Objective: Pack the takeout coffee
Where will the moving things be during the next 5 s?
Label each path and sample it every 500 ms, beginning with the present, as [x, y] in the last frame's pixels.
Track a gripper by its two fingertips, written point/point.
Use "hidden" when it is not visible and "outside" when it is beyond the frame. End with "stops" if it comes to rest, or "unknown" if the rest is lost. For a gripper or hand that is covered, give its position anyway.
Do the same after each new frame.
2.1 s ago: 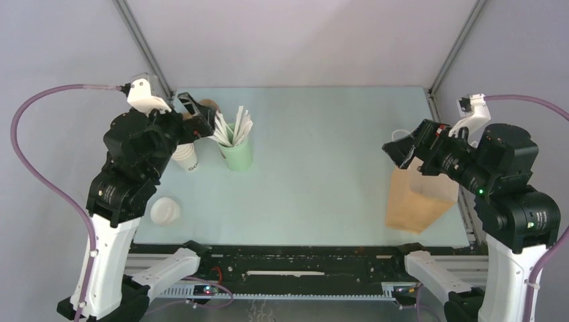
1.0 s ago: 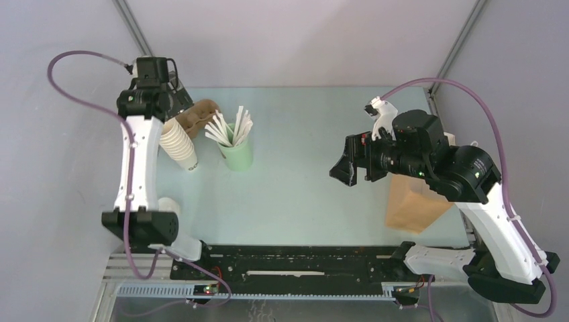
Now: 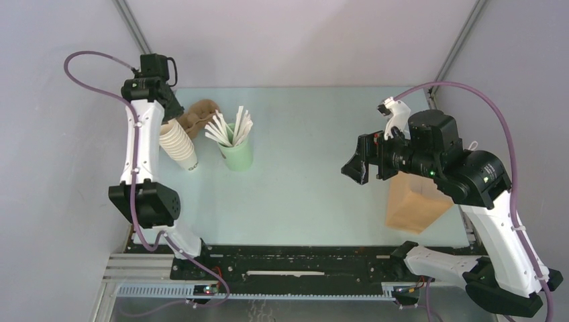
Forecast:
white paper cup: [170, 134] [170, 134] [170, 134] [170, 134] [170, 134] [167, 129] [164, 120] [184, 112] [296, 159] [303, 166] [304, 165]
robot's left gripper: [167, 121]/[174, 117] [170, 120]/[172, 119] [169, 117]/[169, 117] [169, 117]/[170, 117] [171, 118]/[171, 118] [168, 113]/[168, 113] [155, 100]/[155, 100] [195, 85]/[195, 85] [310, 151]/[310, 151] [313, 161]/[313, 161] [296, 153]/[313, 162]
robot's right gripper: [343, 168]/[368, 159] [343, 168]/[367, 159] [342, 168]/[366, 159] [342, 168]/[366, 159] [343, 167]/[367, 159] [342, 168]/[366, 159] [342, 170]/[365, 160] [342, 171]/[365, 161] [360, 175]/[383, 167] [364, 176]/[388, 169] [361, 178]/[385, 171]

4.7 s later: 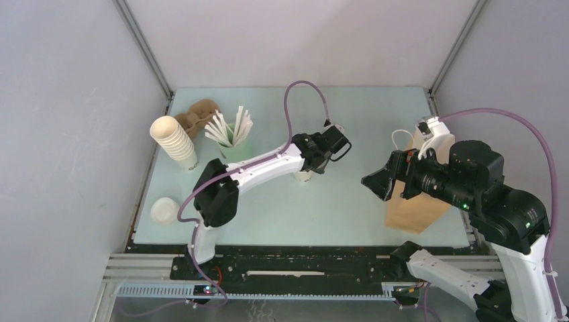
robot's left gripper: [309, 161]/[316, 165] [254, 143]/[278, 146] [162, 204]/[179, 184] [162, 205]/[173, 191] [168, 201]/[174, 195] [167, 198]/[172, 193] [167, 198]/[170, 195] [170, 199]/[171, 198] [170, 199]/[170, 199] [168, 201]/[168, 201] [167, 203]/[169, 200]
robot's right gripper: [362, 178]/[386, 170] [359, 179]/[383, 172] [346, 176]/[369, 168] [338, 172]/[360, 164] [335, 171]/[356, 166] stops

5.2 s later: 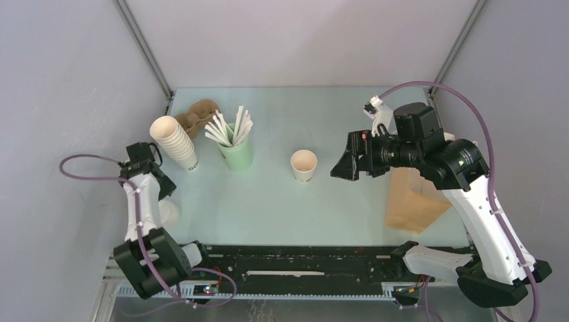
white plastic lid: [164, 211] [164, 211] [164, 211] [164, 211] [164, 211] [164, 211] [164, 211] [163, 212] [162, 212] [153, 201] [179, 159]
robot's left gripper: [154, 206]/[167, 196] [146, 226]/[152, 211] [153, 225]/[155, 216] [154, 229]/[155, 222] [154, 228]/[155, 225] [154, 228]/[155, 226] [155, 227]/[155, 227] [154, 227]/[154, 227] [153, 226]/[153, 226] [146, 220]/[146, 220] [146, 173]/[146, 173]

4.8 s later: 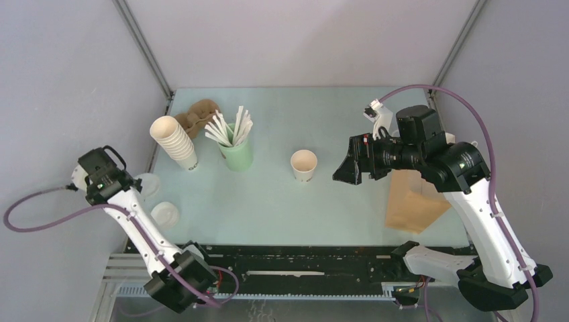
white plastic lid: [147, 186] [246, 104] [319, 92] [329, 98] [336, 103] [336, 104] [334, 108] [333, 109] [333, 111] [335, 111] [339, 113]
robot's left gripper: [135, 197]/[135, 197] [233, 107]/[233, 107] [314, 93]/[314, 93] [328, 101]/[328, 101] [332, 105]/[332, 105] [332, 105]/[332, 105] [331, 108]/[331, 108] [331, 108]/[331, 108] [329, 106]/[329, 106] [328, 108]/[327, 106] [300, 117]/[308, 115]
robot's right gripper: [334, 176]/[354, 168] [332, 172]/[353, 166] [336, 133]/[342, 132] [339, 112]/[337, 116] [339, 108]/[335, 113] [338, 107]/[333, 112] [334, 110]/[332, 117] [334, 111]/[332, 118] [333, 110]/[332, 117] [334, 109]/[333, 116] [338, 109]/[339, 118]

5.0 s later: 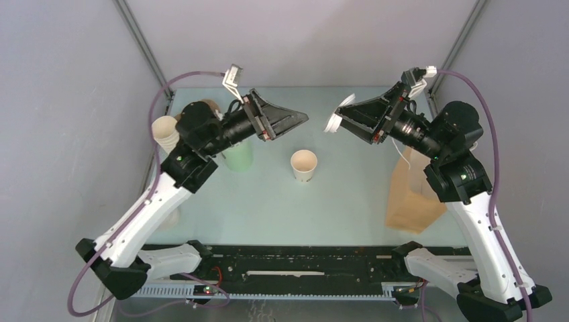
white plastic lid: [340, 113] [337, 120] [338, 119] [337, 121] [332, 119] [328, 117] [324, 115] [325, 120] stops
robot's left gripper: [299, 116]/[307, 116] [324, 123]/[329, 129] [333, 132]/[336, 135] [330, 126]/[333, 128] [331, 128]/[332, 129] [329, 123]/[329, 123] [323, 118]/[323, 118] [324, 125]/[324, 125] stops
robot's right gripper: [338, 109]/[339, 119] [335, 116]/[338, 127] [334, 116]/[338, 128] [334, 116]/[337, 128] [333, 116]/[336, 129] [332, 117]/[335, 130] [333, 117]/[335, 128] [329, 115]/[331, 127] [327, 116]/[329, 128] stops

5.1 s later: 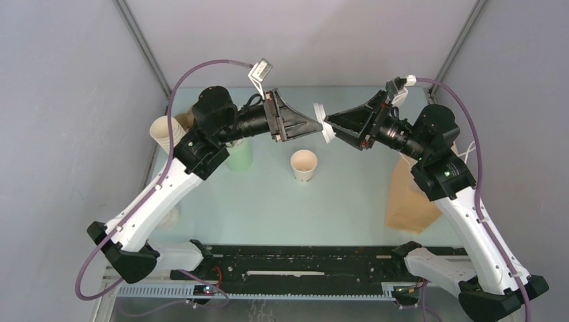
white plastic lid: [324, 123] [313, 144] [302, 165] [302, 166] [298, 174] [288, 196] [283, 202] stops
robot's left gripper: [318, 124]/[321, 125] [253, 142]/[269, 138] [252, 144]/[275, 145] [241, 140]/[265, 142] [240, 140]/[264, 142] [241, 140]/[265, 142] [238, 151]/[262, 151] [267, 204]/[275, 203] [271, 207]/[274, 207] [265, 205]/[272, 204] [272, 207]/[272, 207]
robot's right gripper: [327, 118]/[330, 128] [308, 147]/[327, 145] [299, 163]/[319, 153] [294, 162]/[314, 151] [294, 165]/[313, 153] [295, 164]/[314, 153] [293, 176]/[313, 164] [316, 190]/[337, 182] [330, 196]/[351, 189] stops

